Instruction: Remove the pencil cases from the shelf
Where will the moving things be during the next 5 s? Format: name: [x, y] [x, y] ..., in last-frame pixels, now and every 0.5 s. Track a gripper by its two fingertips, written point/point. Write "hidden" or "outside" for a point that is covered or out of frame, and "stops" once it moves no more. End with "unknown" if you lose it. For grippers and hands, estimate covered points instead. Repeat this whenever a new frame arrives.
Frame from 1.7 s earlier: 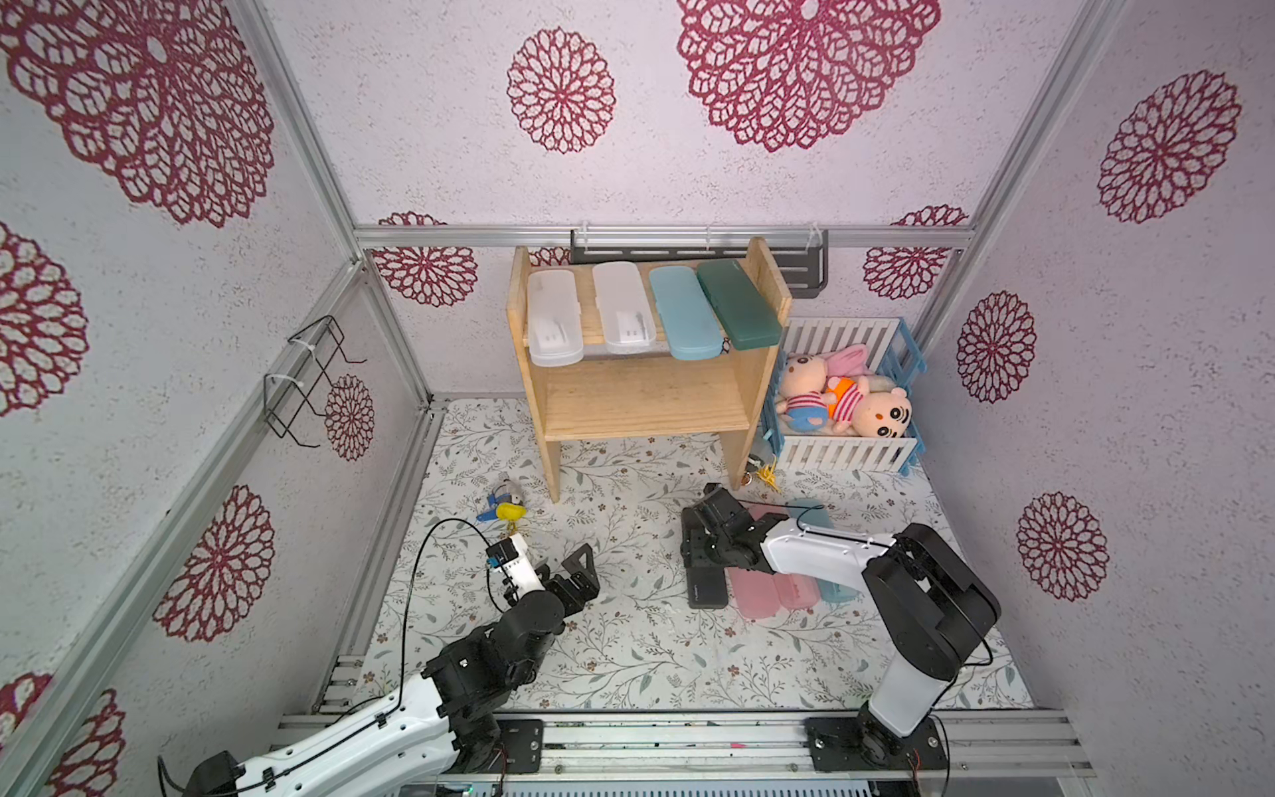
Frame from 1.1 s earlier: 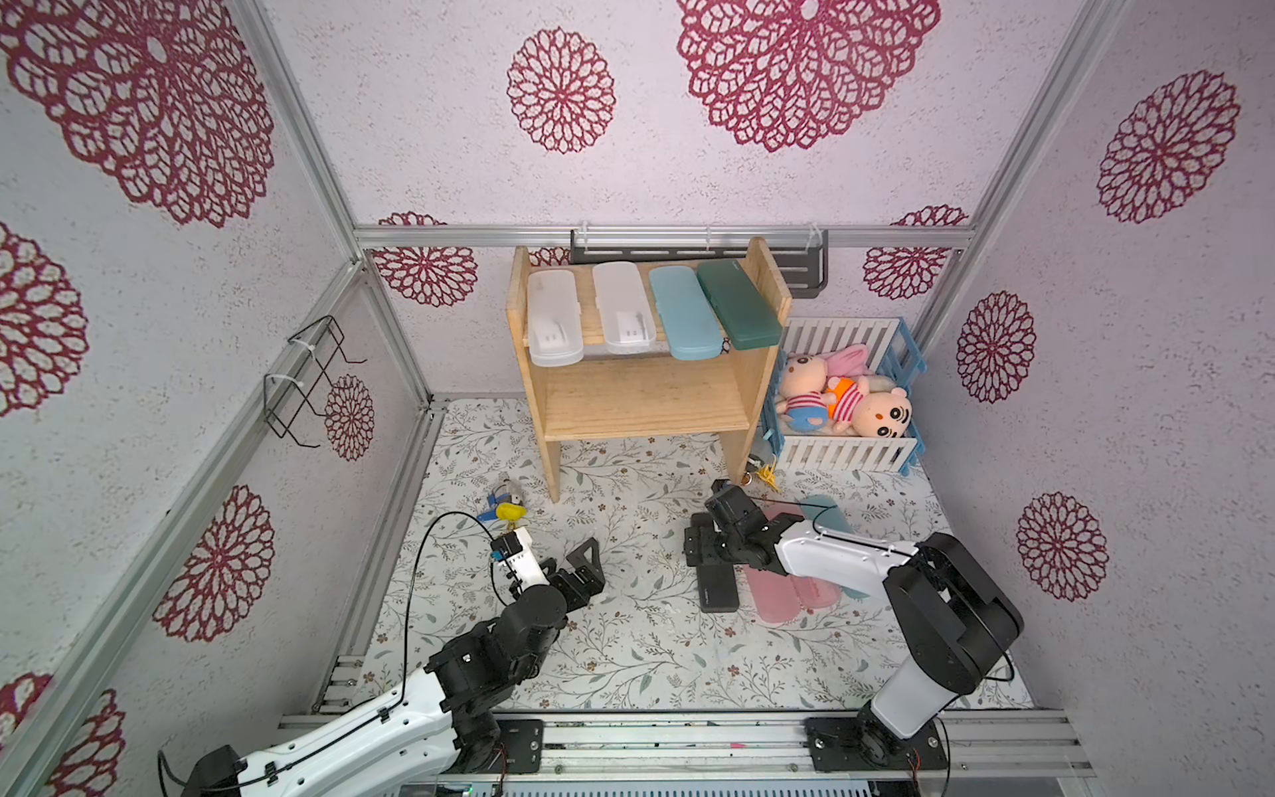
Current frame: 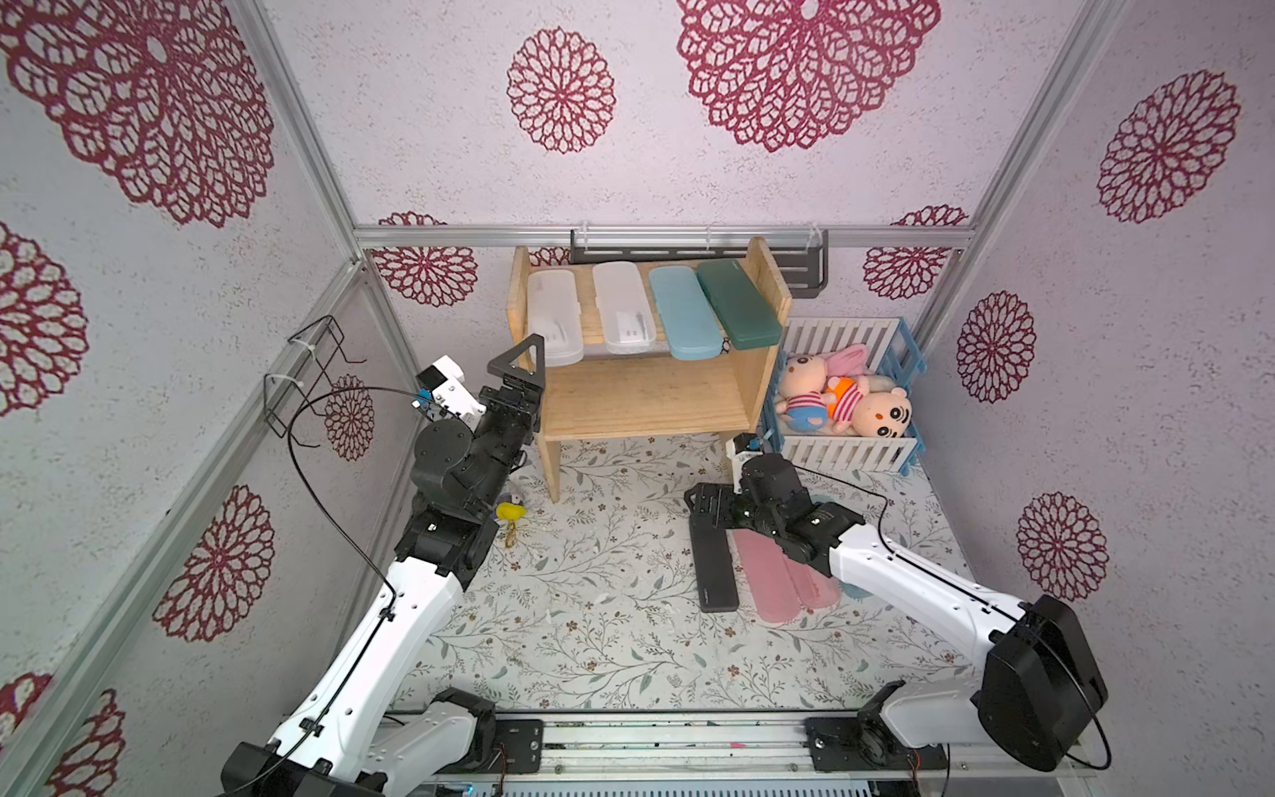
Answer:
frosted white pencil case: [554, 317] [554, 317] [559, 312] [556, 322] [539, 387] [530, 520] [537, 674] [536, 711] stops
robot's left gripper: [534, 374]/[536, 337] [540, 362]/[541, 327] [540, 348]/[540, 338] [538, 353]/[538, 352] [511, 437]/[512, 437] [482, 517]/[483, 517] [484, 520]/[484, 520] [461, 533]/[492, 516] [441, 532]/[479, 509] [429, 540]/[474, 516] [422, 551]/[470, 526]
robot's right gripper: [686, 496]/[732, 497] [692, 489]/[736, 491] [694, 488]/[738, 491] [699, 485]/[745, 486] [697, 462]/[737, 454] [574, 479]/[613, 471] [569, 505]/[617, 487] [584, 632]/[628, 604] [519, 668]/[574, 649] [519, 672]/[576, 661] [510, 676]/[559, 665]

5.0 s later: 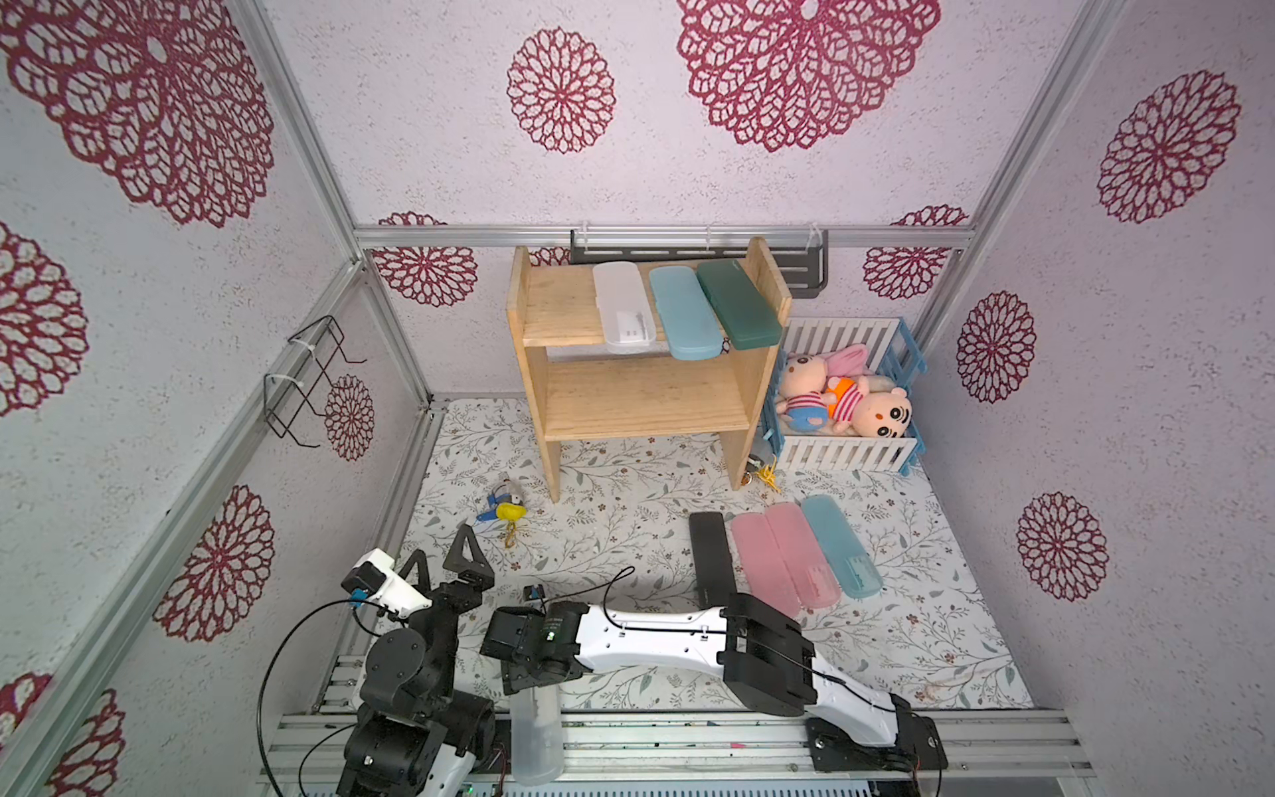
frosted white pencil case: [534, 709] [537, 669] [536, 655] [536, 652] [539, 648] [541, 646] [572, 628] [619, 589] [658, 573] [683, 574] [699, 574]
black pencil case: [713, 562] [713, 562] [713, 562] [713, 562] [713, 562] [713, 562] [713, 562] [713, 562] [716, 562] [727, 562] [741, 562]
robot's right gripper: [513, 675]/[557, 665] [535, 622]/[573, 613] [506, 657]/[560, 634] [510, 658]/[561, 637] [518, 654]/[570, 632] [516, 649]/[567, 628] [536, 643]/[580, 625] [611, 579]/[652, 574] [643, 567]/[685, 564] [666, 574]/[710, 569] [674, 574]/[723, 566]

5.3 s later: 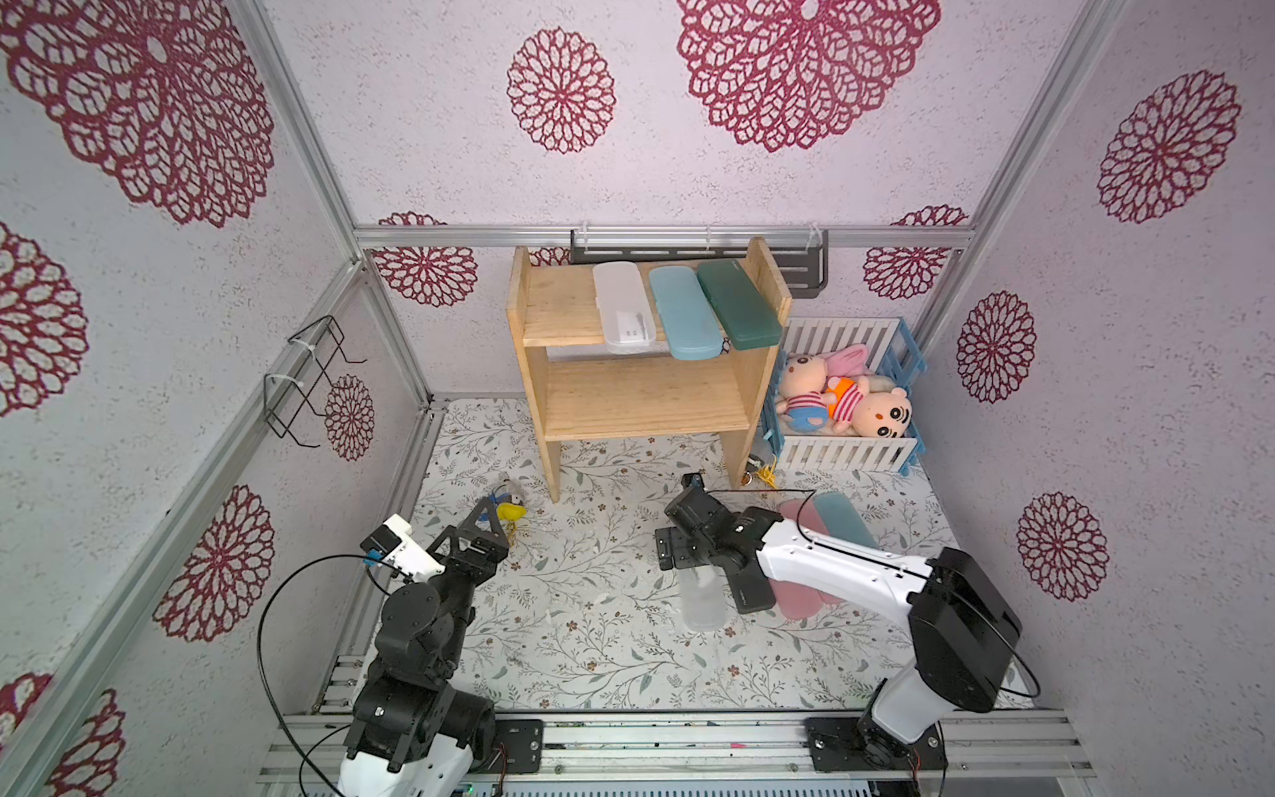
frosted white pencil case: [624, 307] [624, 307] [624, 307] [623, 306] [622, 301] [618, 301] [602, 323] [550, 414] [531, 448] [528, 457] [533, 465]
robot's left gripper: [456, 527]/[492, 499] [553, 412]/[573, 384] [603, 364]/[621, 327] [617, 347]/[627, 322] [620, 339]/[624, 330] [617, 344]/[617, 343] [595, 379]/[596, 378] [547, 485]/[547, 485] [531, 520]/[532, 520] [524, 528]/[524, 528] [525, 532]/[526, 532]
robot's right gripper: [662, 546]/[712, 538] [690, 488]/[741, 485] [724, 488]/[775, 490] [740, 486]/[790, 489] [745, 486]/[795, 491] [747, 485]/[797, 490] [765, 476]/[811, 475] [691, 470]/[732, 458] [560, 461]/[606, 449] [497, 467]/[549, 455] [499, 475]/[544, 466]

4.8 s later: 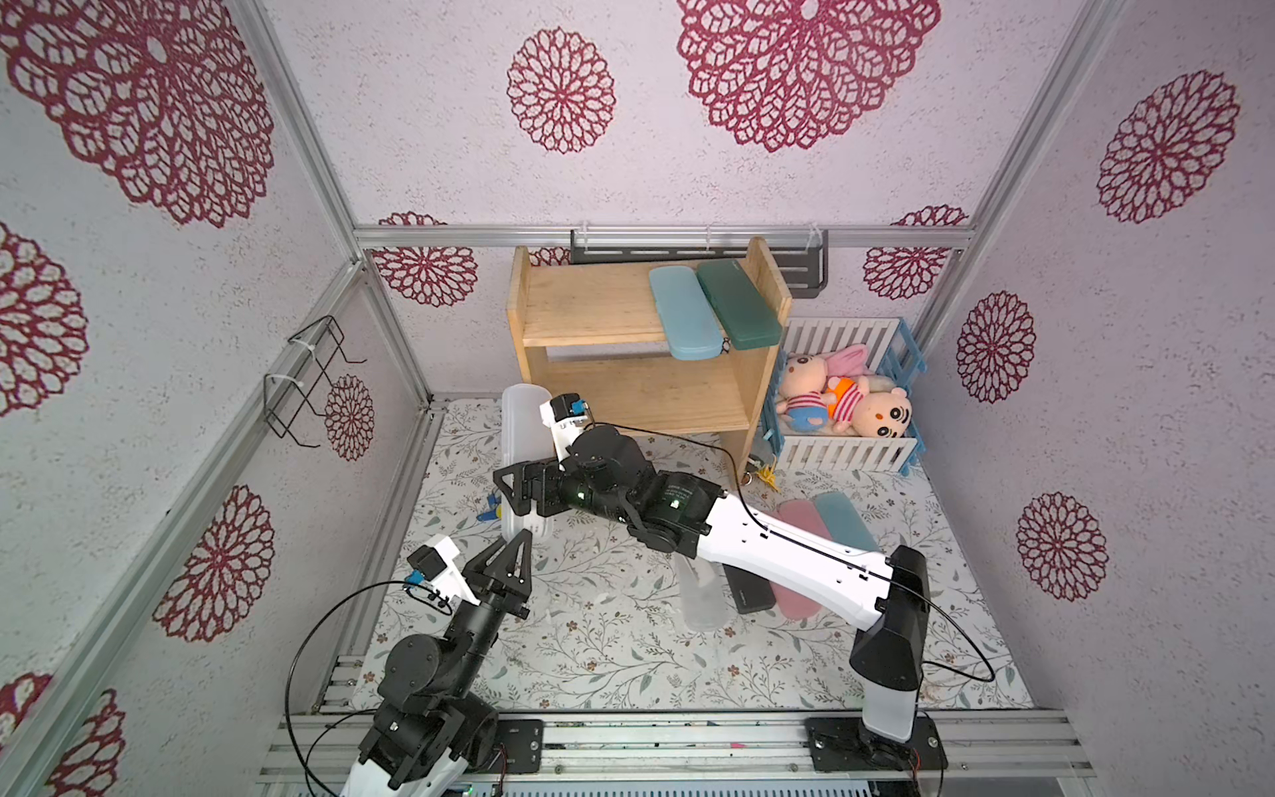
frosted white pencil case: [526, 462] [548, 470] [630, 552] [639, 563] [658, 576] [661, 578] [661, 578] [667, 579] stops
robot's left gripper: [525, 531]/[526, 531] [503, 530]/[537, 535] [489, 533]/[527, 532] [488, 534]/[527, 529] [484, 538]/[524, 529] [482, 532]/[522, 521] [471, 529]/[511, 509] [474, 526]/[513, 504] [520, 466]/[551, 442] [640, 379]/[660, 347] [677, 370]/[697, 334]
robot's right gripper: [496, 475]/[543, 465] [522, 484]/[567, 474] [607, 557]/[648, 548] [617, 569]/[657, 562] [632, 581]/[680, 573] [619, 558]/[668, 548] [578, 562]/[624, 551] [596, 577]/[642, 566] [610, 523]/[658, 516] [729, 499]/[777, 508] [759, 493]/[807, 504]

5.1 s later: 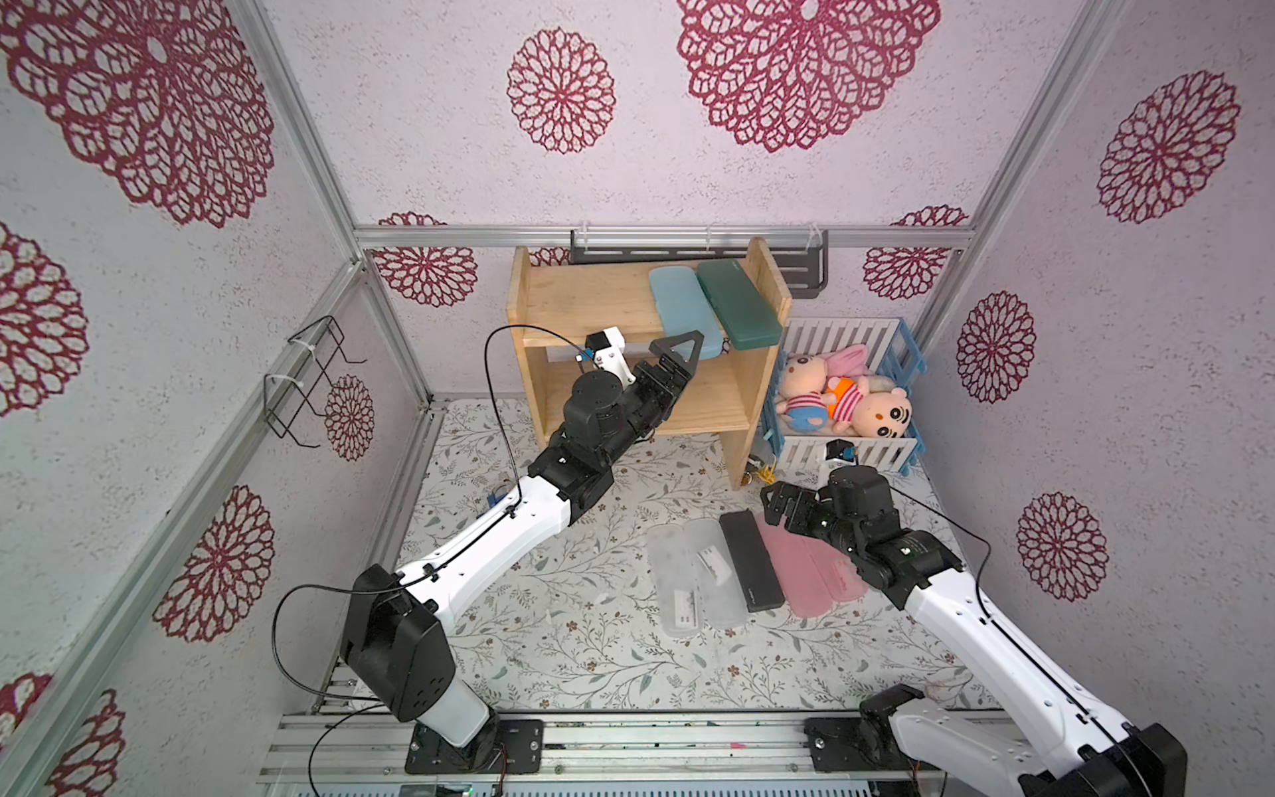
light blue pencil case: [685, 311] [685, 311] [691, 298] [630, 343] [572, 419] [568, 439] [564, 451] [564, 459] [578, 465] [614, 536] [625, 573]
robot's left gripper: [680, 368]/[698, 332] [687, 353]/[695, 335] [690, 341]/[691, 341] [636, 397]/[636, 396] [571, 490]/[571, 490] [570, 508]/[571, 509] [561, 518]/[562, 518] [557, 523]/[558, 523] [532, 516]/[570, 527] [485, 533]/[525, 521] [491, 540]/[533, 521]
robot's right gripper: [762, 493]/[810, 504] [770, 496]/[818, 507] [772, 498]/[820, 509] [762, 495]/[808, 499] [679, 484]/[721, 476] [552, 455]/[598, 442] [526, 463]/[579, 452] [523, 464]/[571, 455] [538, 466]/[584, 457] [600, 561]/[641, 547] [600, 581]/[639, 568]

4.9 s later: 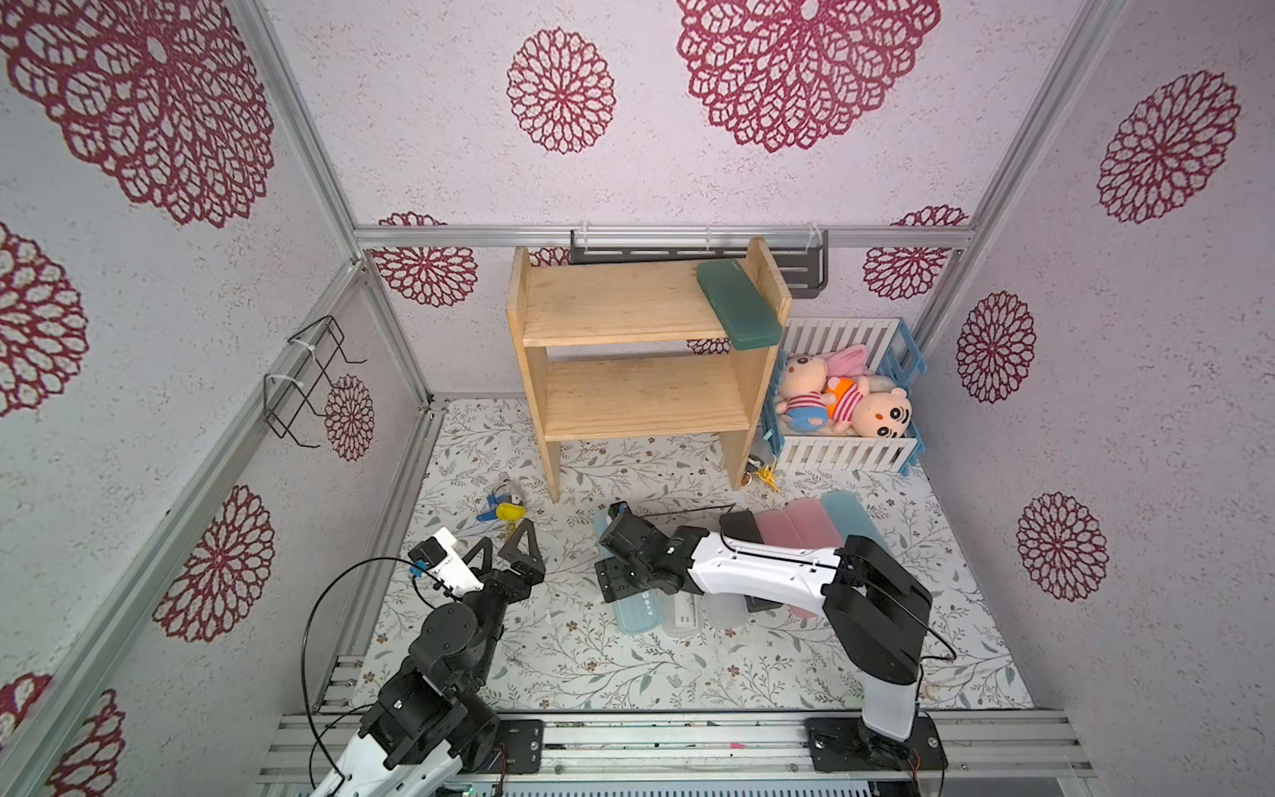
dark green pencil case: [737, 303] [737, 303] [737, 303] [737, 303] [737, 303] [738, 301] [733, 304] [689, 357] [610, 442] [585, 461] [573, 474]
robot's left gripper: [490, 540]/[531, 522] [491, 541]/[533, 521] [518, 507]/[553, 482] [656, 379]/[680, 346] [720, 353]/[742, 317] [750, 335]/[761, 318] [752, 341]/[754, 338] [706, 415]/[710, 414] [615, 503]/[619, 503] [593, 519]/[598, 519] [585, 531]/[589, 531]
robot's right gripper: [601, 580]/[641, 567] [599, 582]/[645, 569] [622, 530]/[673, 521] [749, 485]/[800, 495] [759, 486]/[807, 496] [766, 484]/[814, 495] [769, 487]/[816, 498] [750, 460]/[798, 462] [652, 455]/[691, 448] [562, 470]/[605, 459] [557, 480]/[590, 471]

